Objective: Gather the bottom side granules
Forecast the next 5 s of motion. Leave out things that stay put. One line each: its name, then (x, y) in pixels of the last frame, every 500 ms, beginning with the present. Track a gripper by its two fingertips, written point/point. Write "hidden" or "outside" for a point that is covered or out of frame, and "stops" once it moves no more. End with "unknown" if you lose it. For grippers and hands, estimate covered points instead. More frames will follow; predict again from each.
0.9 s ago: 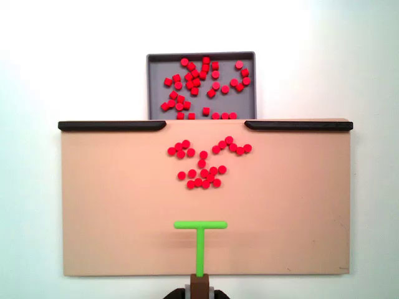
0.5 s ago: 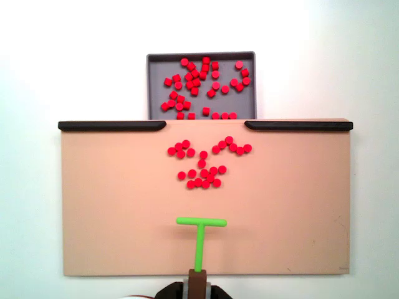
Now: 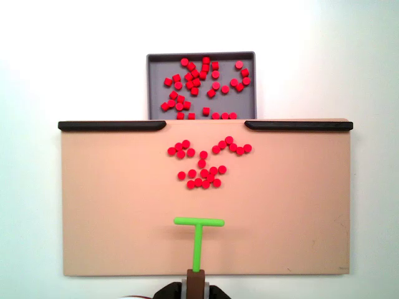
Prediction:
green T-shaped pusher with brown handle: (198, 255) (198, 255) (199, 254) (206, 256) (198, 249) (198, 232) (197, 215) (197, 201) (199, 192) (197, 196) (198, 230)
red granule: (178, 147) (178, 147) (178, 147) (178, 147) (178, 147) (178, 147) (178, 147) (178, 145) (177, 140) stops
red granule: (186, 144) (186, 144) (186, 144) (186, 144) (186, 144) (186, 144) (186, 144) (185, 142) (184, 136) (183, 132) (183, 132)
red granule: (181, 154) (181, 154) (181, 154) (181, 154) (181, 154) (181, 154) (181, 154) (181, 152) (183, 144) (184, 140) (184, 140)
red granule: (191, 153) (191, 153) (191, 153) (191, 153) (191, 153) (191, 153) (191, 153) (191, 149) (190, 140) (190, 135) (190, 135)
red granule: (203, 154) (203, 154) (203, 154) (203, 154) (203, 154) (204, 153) (204, 152) (205, 148) (208, 140) (209, 136) (209, 136)
red granule: (201, 164) (201, 164) (201, 164) (201, 164) (201, 164) (200, 161) (199, 158) (198, 152) (199, 142) (199, 136) (199, 136)
red granule: (216, 149) (216, 149) (216, 149) (216, 149) (216, 149) (216, 149) (216, 149) (215, 148) (215, 144) stops
red granule: (181, 176) (181, 176) (181, 176) (181, 176) (181, 176) (181, 172) (181, 169) (181, 163) (180, 153) (180, 147) (180, 147)
red granule: (192, 174) (192, 174) (192, 174) (192, 174) (192, 174) (193, 169) (193, 164) (193, 157) (194, 148) (194, 142) (194, 142)
red granule: (204, 173) (204, 173) (204, 173) (204, 173) (204, 173) (204, 169) (203, 165) (203, 158) (204, 148) (204, 141) (204, 141)
red granule: (213, 171) (213, 171) (213, 171) (213, 171) (213, 171) (215, 166) (216, 161) (218, 156) (222, 152) stops
red granule: (222, 169) (222, 169) (222, 169) (222, 169) (222, 169) (223, 167) (224, 165) (227, 163) (233, 161) (236, 160) (236, 160)
red granule: (211, 178) (211, 178) (211, 178) (211, 178) (211, 178) (212, 173) (213, 168) (214, 161) (215, 154) (216, 149) (216, 149)
red granule: (191, 184) (191, 184) (191, 184) (191, 184) (191, 184) (190, 178) (189, 171) (189, 163) (188, 153) (188, 147) (188, 147)
red granule: (198, 182) (198, 182) (198, 182) (198, 182) (198, 182) (198, 177) (198, 171) (198, 164) (199, 154) (199, 148) (199, 148)
red granule: (206, 184) (206, 184) (206, 184) (206, 184) (206, 184) (206, 178) (207, 172) (207, 164) (208, 154) (208, 148) (208, 148)
red granule: (217, 183) (217, 183) (217, 183) (217, 183) (217, 183) (218, 177) (219, 172) (222, 167) (226, 163) (228, 161) (229, 162)
black robot gripper: (185, 280)/(207, 282) (188, 280)/(210, 281) (188, 280)/(210, 281) (194, 280)/(216, 282) (187, 275)/(208, 277) (187, 256)/(207, 258) (186, 238)/(206, 240) (186, 223)/(206, 225) (188, 214)/(207, 216) (184, 220)/(205, 222) (185, 257)/(207, 259)

